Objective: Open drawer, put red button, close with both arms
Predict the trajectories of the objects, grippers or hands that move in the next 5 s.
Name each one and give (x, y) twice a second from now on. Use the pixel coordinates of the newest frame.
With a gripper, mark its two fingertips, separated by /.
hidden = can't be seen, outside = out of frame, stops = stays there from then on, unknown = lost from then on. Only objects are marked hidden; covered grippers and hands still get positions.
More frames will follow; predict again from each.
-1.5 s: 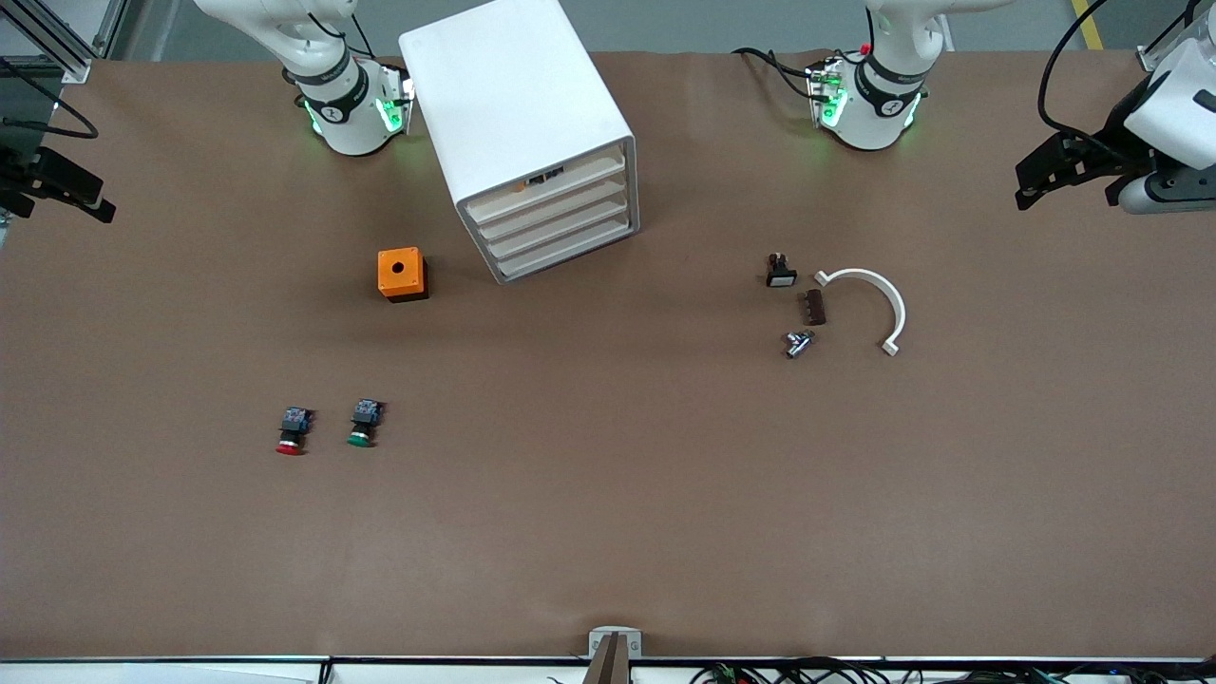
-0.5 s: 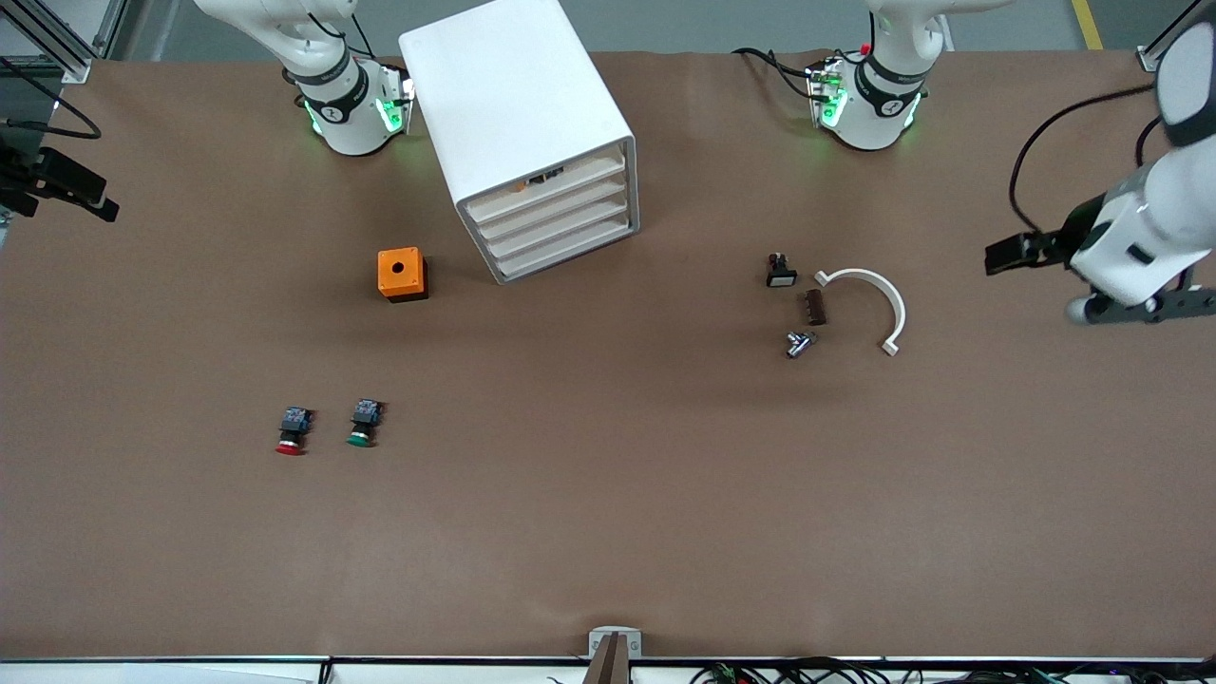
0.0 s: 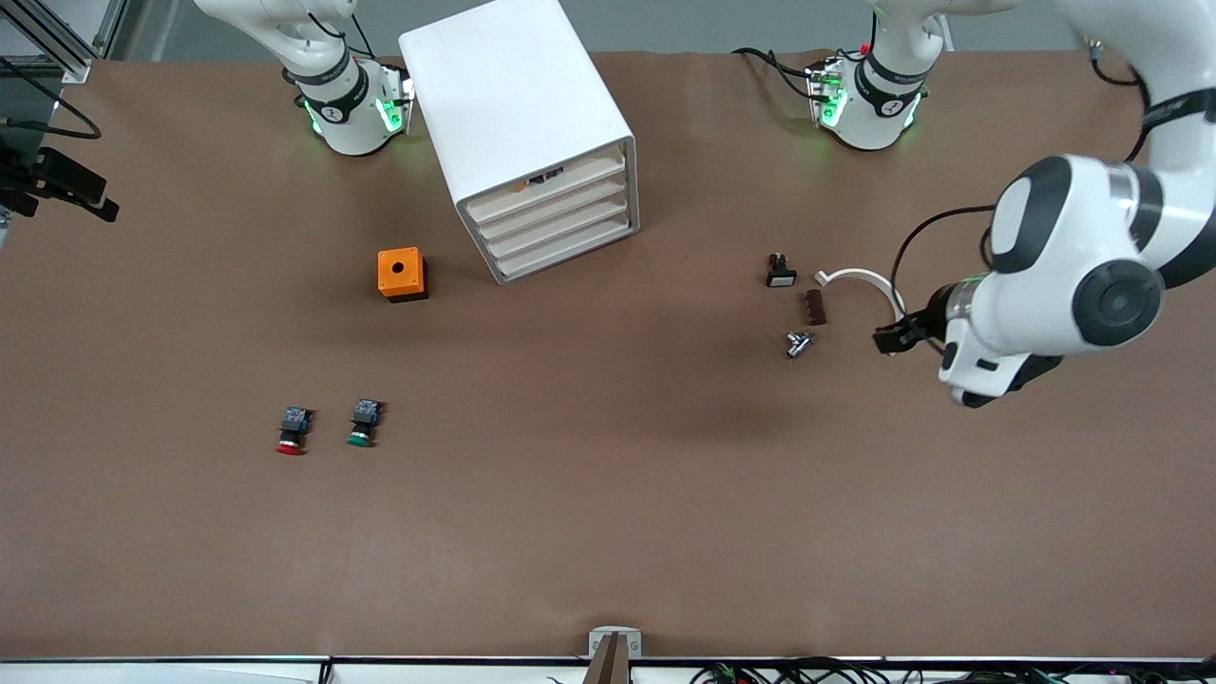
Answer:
red push button: (293, 429) (293, 429) (293, 429) (293, 429) (293, 429) (293, 429) (293, 429) (293, 429) (293, 429) (294, 405) (381, 345)
white drawer: (526, 137) (526, 137) (526, 137) (526, 137) (526, 137) (526, 137) (529, 144) (555, 206) (571, 247) stops
robot's left gripper: (884, 329)/(939, 299) (782, 350)/(817, 305) (697, 323)/(712, 272) (626, 285)/(627, 242) (582, 237)/(575, 209) (571, 218)/(564, 195) (565, 206)/(564, 200) (596, 266)/(594, 261) (617, 317)/(614, 299) (661, 359)/(653, 313) (743, 393)/(741, 339)
robot's right gripper: (38, 210)/(113, 215) (26, 209)/(103, 214) (68, 270)/(139, 275) (102, 350)/(166, 353) (173, 389)/(230, 394) (245, 417)/(293, 423) (266, 417)/(310, 425) (274, 417)/(314, 424) (287, 420)/(306, 424) (280, 398)/(300, 405) (374, 325)/(392, 339)

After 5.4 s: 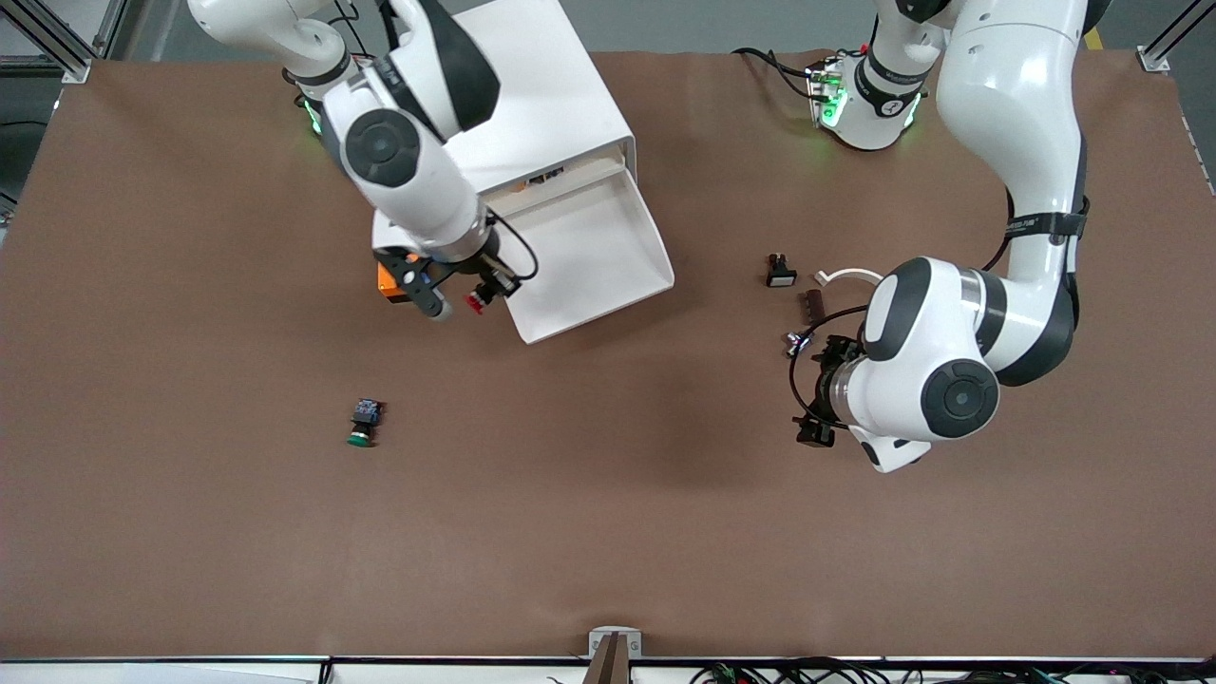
red push button: (486, 291) (553, 268) (576, 271) (580, 277) (580, 277) (576, 270) (555, 227) hidden hidden hidden hidden
white drawer: (572, 251) (572, 251) (572, 251) (572, 251) (572, 251) (569, 243) (549, 196) (535, 160) (526, 137) stops
robot's left gripper: (800, 415)/(817, 359) (817, 412)/(859, 368) (780, 394)/(830, 362) (711, 370)/(759, 343) (640, 349)/(687, 325) (599, 330)/(645, 308) (569, 285)/(612, 260) (549, 249)/(588, 222) (555, 264)/(594, 235) (642, 356)/(678, 316) (795, 371)/(845, 334)
robot's right gripper: (493, 271)/(509, 288) (559, 252)/(572, 270) (582, 255)/(594, 273) (577, 251)/(597, 284) (514, 259)/(557, 297) (363, 298)/(424, 319) (209, 327)/(278, 331) (87, 317)/(159, 316) (82, 310)/(154, 308) (83, 308)/(155, 309) (65, 309)/(140, 310)

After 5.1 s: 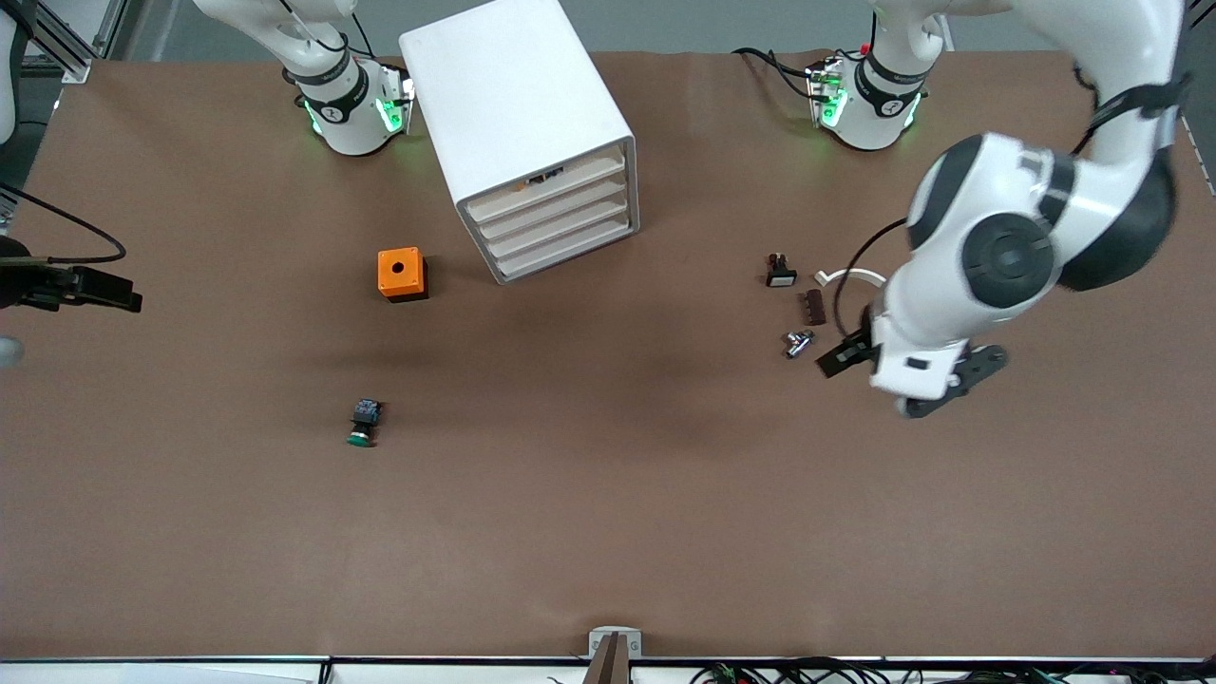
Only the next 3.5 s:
robot's left gripper: (838, 359)/(893, 324) (985, 297)/(1057, 272) (1035, 263)/(1117, 245) (1029, 261)/(1111, 244) (990, 216)/(1072, 207) (1007, 209)/(1090, 204) (1021, 211)/(1099, 205) (1033, 219)/(1114, 212)
robot's right gripper: (61, 301)/(137, 302) (43, 263)/(122, 264) (31, 230)/(112, 230) (31, 217)/(113, 216) (28, 221)/(110, 221) stops

